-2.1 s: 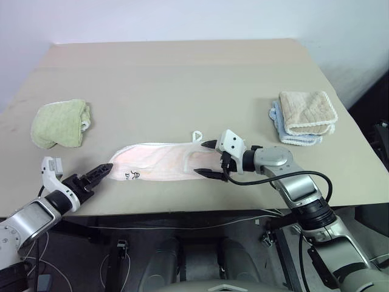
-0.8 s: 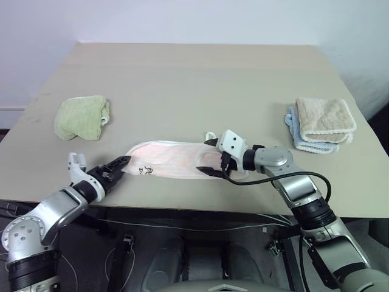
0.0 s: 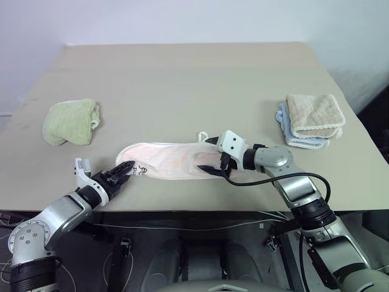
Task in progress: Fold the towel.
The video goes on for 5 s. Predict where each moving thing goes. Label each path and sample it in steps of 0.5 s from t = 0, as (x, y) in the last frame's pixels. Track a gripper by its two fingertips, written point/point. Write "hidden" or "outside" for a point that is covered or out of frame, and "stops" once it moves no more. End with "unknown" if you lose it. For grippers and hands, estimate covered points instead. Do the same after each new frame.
pale pink towel: (179, 161) (175, 159) (189, 155) (200, 156) (208, 155) stops
left gripper: (135, 161)/(132, 170) (128, 153)/(126, 158) (160, 146)/(157, 149) (194, 147)/(192, 149) (221, 150)/(219, 151) (229, 151)/(221, 144) (226, 144)/(215, 131) (200, 128)/(194, 121) (198, 136)/(197, 135) (198, 138)/(196, 137) (190, 130)/(186, 129)
right gripper: (197, 166)/(205, 141) (199, 167)/(207, 142) (217, 148)/(231, 125) (228, 144)/(246, 124) (235, 144)/(255, 127) (238, 140)/(259, 124) (236, 132)/(256, 120) (219, 121)/(227, 115) (206, 129)/(209, 127) (208, 136)/(212, 133) (208, 135)/(217, 130)

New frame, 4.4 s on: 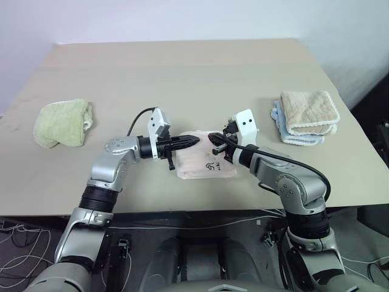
pale pink towel: (206, 155) (205, 155) (204, 156) (204, 156) (211, 156) (218, 157) (220, 156) (221, 155) (148, 107) (75, 60) (52, 82)
left gripper: (200, 139)/(198, 138) (191, 132)/(188, 131) (183, 124)/(178, 123) (169, 130)/(164, 131) (189, 139)/(182, 147) (209, 147)/(202, 158) (219, 150)/(213, 155) (216, 152)/(213, 154) (146, 107)/(143, 110) (75, 61)/(74, 66) (52, 79)/(52, 84)
right gripper: (208, 136)/(211, 134) (208, 135)/(216, 130) (209, 135)/(222, 127) (213, 133)/(229, 122) (218, 137)/(234, 127) (223, 140)/(240, 131) (230, 139)/(248, 131) (238, 134)/(255, 126) (234, 129)/(250, 121) (230, 123)/(246, 116) (226, 126)/(240, 116)

